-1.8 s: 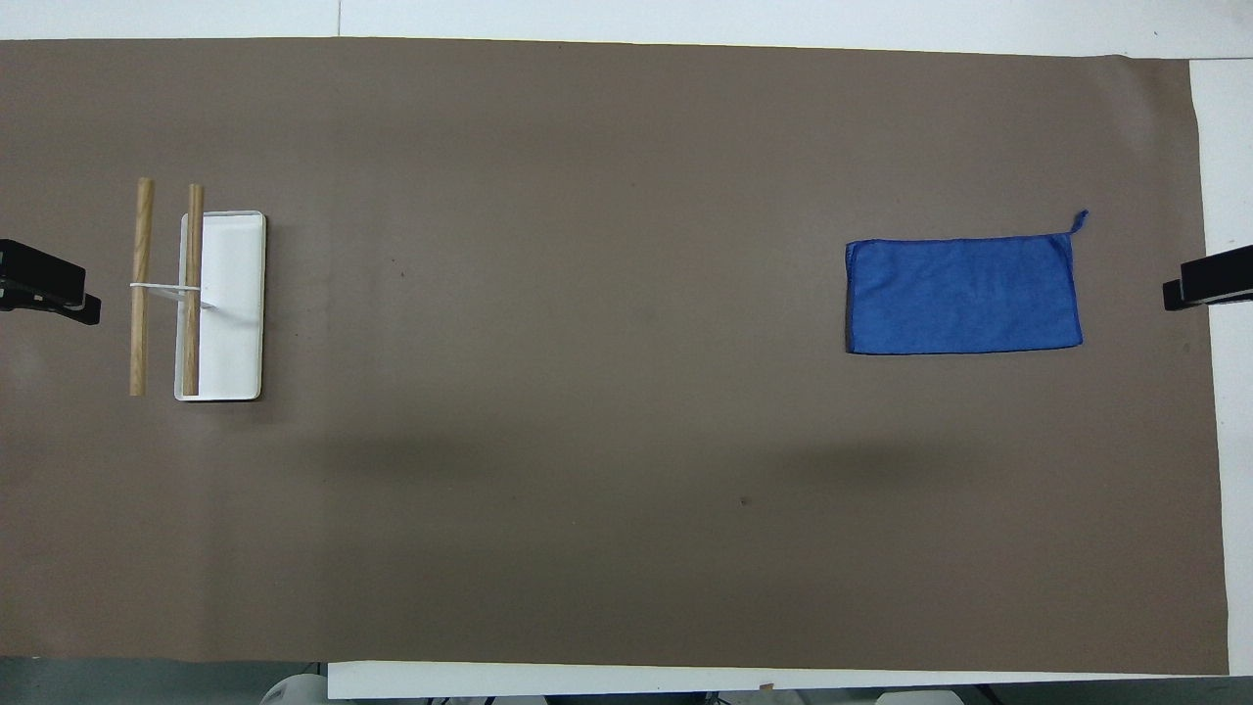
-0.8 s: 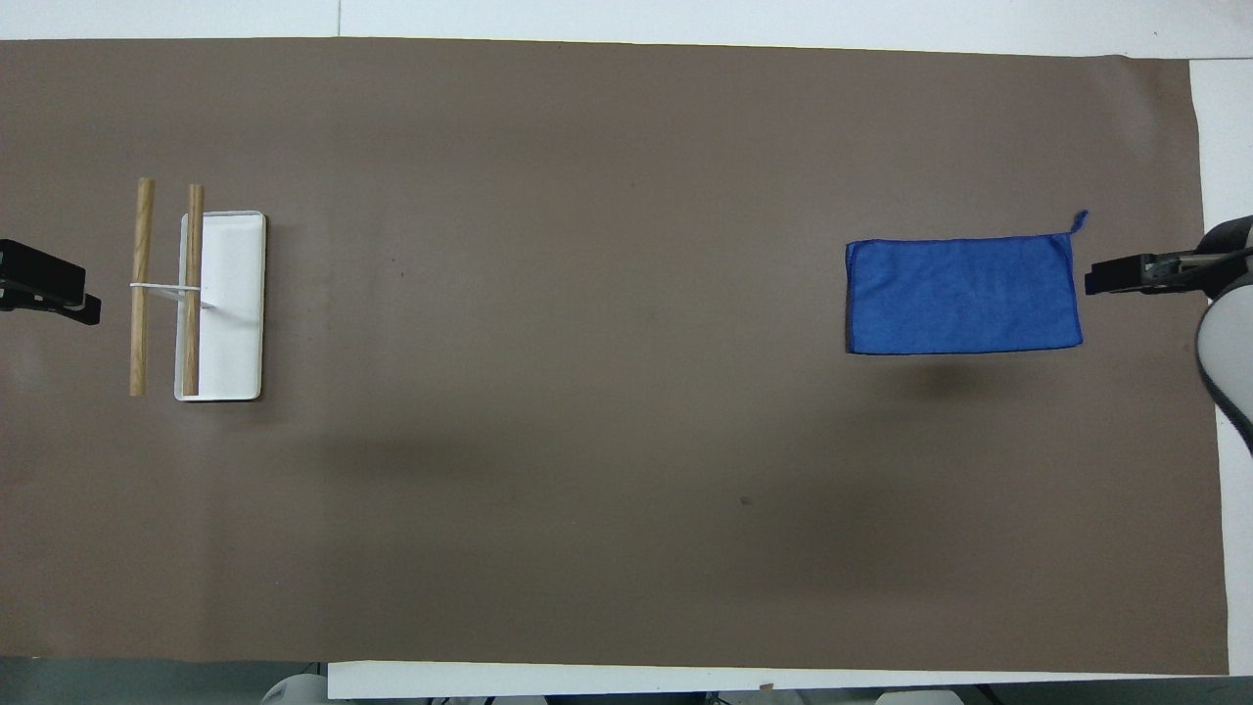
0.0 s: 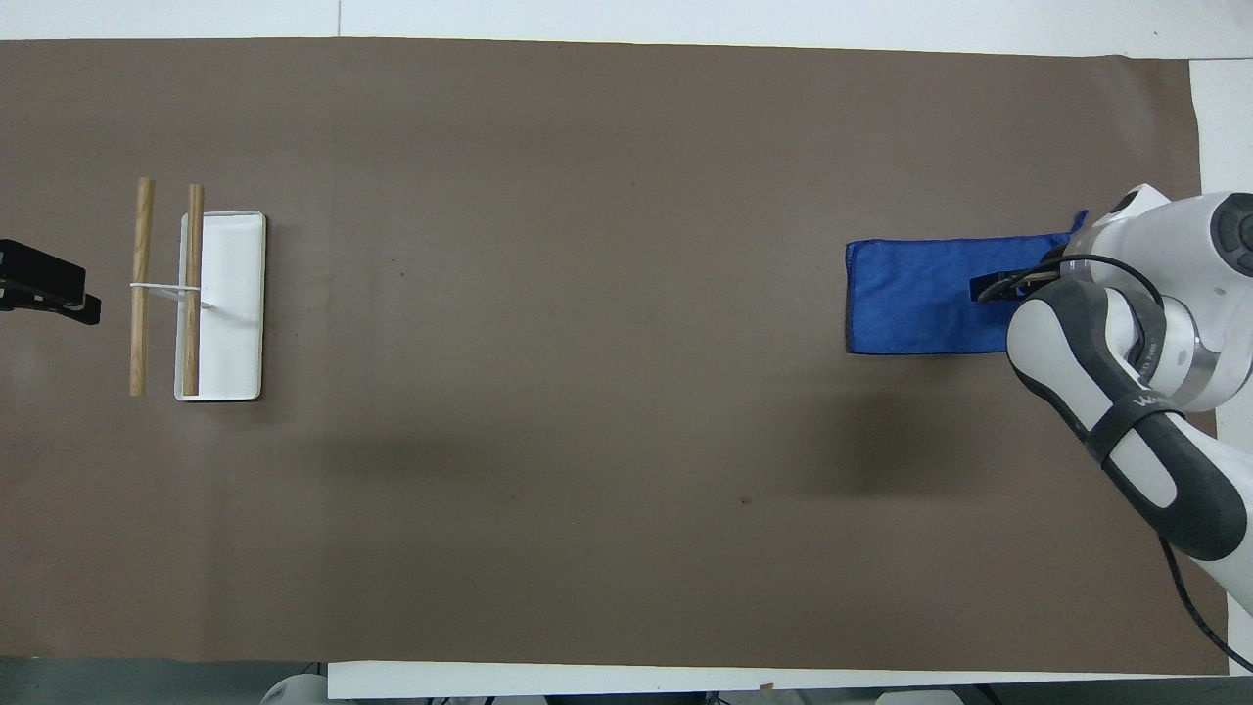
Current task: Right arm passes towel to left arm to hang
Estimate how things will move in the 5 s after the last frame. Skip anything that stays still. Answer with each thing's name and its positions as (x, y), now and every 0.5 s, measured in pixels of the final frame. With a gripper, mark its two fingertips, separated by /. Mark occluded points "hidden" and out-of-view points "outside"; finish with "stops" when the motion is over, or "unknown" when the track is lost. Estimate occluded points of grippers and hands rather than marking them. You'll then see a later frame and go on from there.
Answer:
blue towel: (963, 294) (963, 294) (960, 298) (921, 305) (757, 331) (576, 335) (420, 336) (365, 355) stops
robot's left gripper: (86, 312)/outside (86, 312)/outside (86, 312)/outside (86, 312)/outside (113, 290)/(16, 338) (234, 266)/(206, 357) (298, 287)/(291, 379) (328, 284)/(325, 375) (355, 310)/(351, 381) (347, 343)/(347, 346) (342, 340)/(342, 343)
robot's right gripper: (1044, 288)/(976, 293) (1036, 296)/(969, 302) (1014, 299)/(984, 301) (964, 302)/(961, 302) (818, 316)/(815, 315) (595, 321)/(593, 317) (451, 310)/(450, 305) (411, 333)/(409, 329) stops

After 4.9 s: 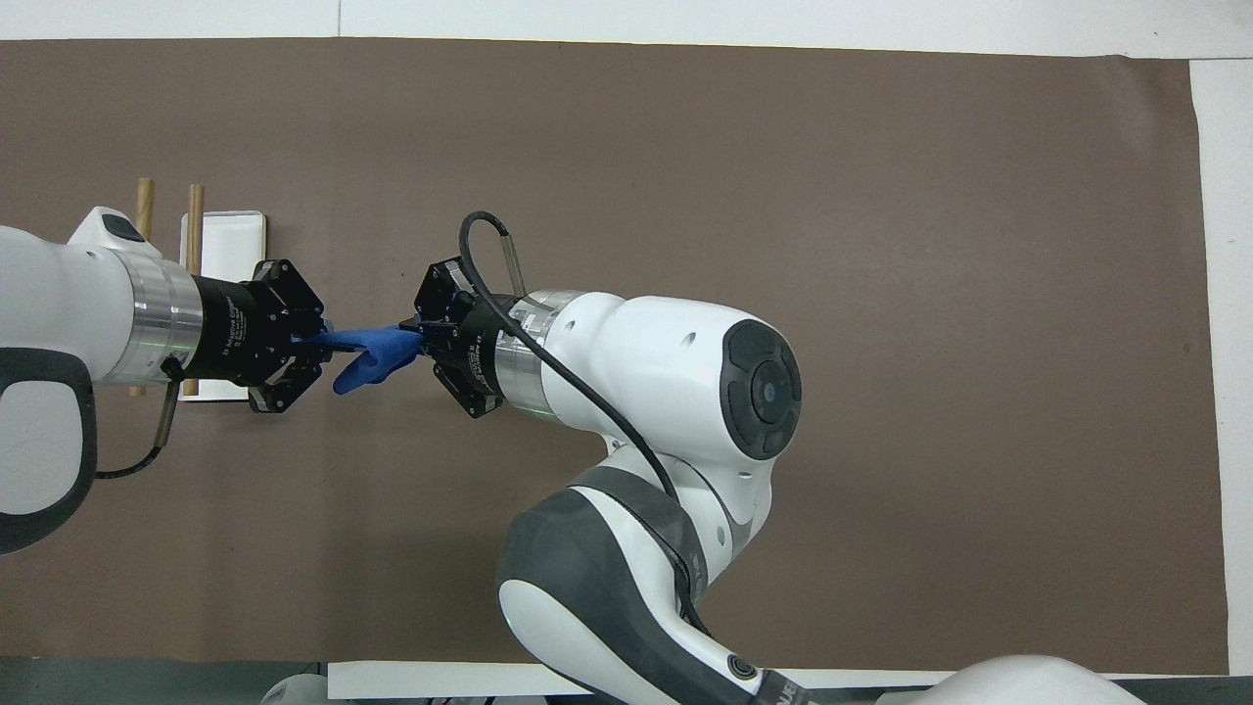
blue towel: (364, 352) (368, 317) (325, 295) (247, 283) (217, 265) (221, 245) (203, 224) (170, 209) (152, 213) (156, 229) (175, 243)
robot's left gripper: (342, 341)/(342, 343) (338, 324)/(338, 326) (283, 279)/(283, 281) (193, 251)/(192, 255) (159, 226)/(159, 229) (153, 211)/(153, 215) (127, 168)/(127, 171) (73, 161)/(73, 164) (35, 166)/(35, 169) (53, 209)/(53, 213) (71, 250)/(68, 259)
robot's right gripper: (410, 332)/(408, 327) (427, 357)/(405, 285) (537, 348)/(473, 294) (811, 297)/(742, 288) (1038, 291)/(956, 288) (1167, 274)/(1073, 266) (1173, 272)/(1076, 268) stops

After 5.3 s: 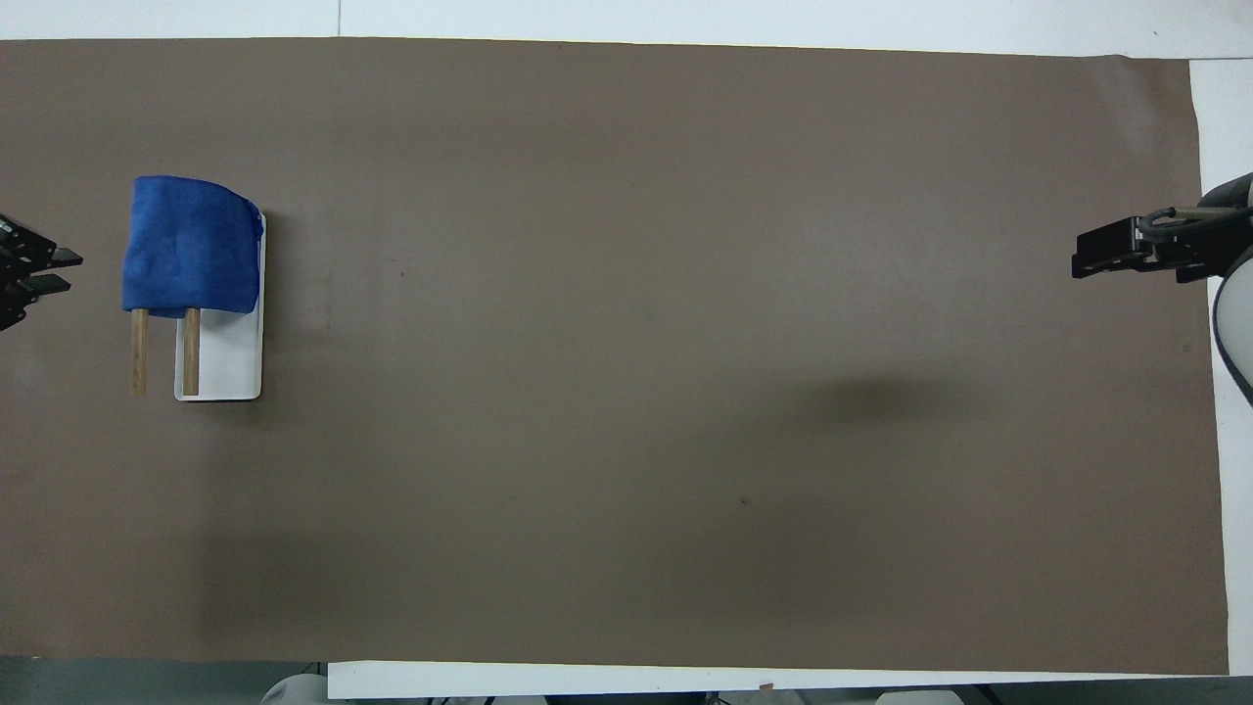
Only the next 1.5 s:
robot's left gripper: (66, 258)/(57, 278) (10, 241)/outside (26, 254)/outside (74, 299)/outside

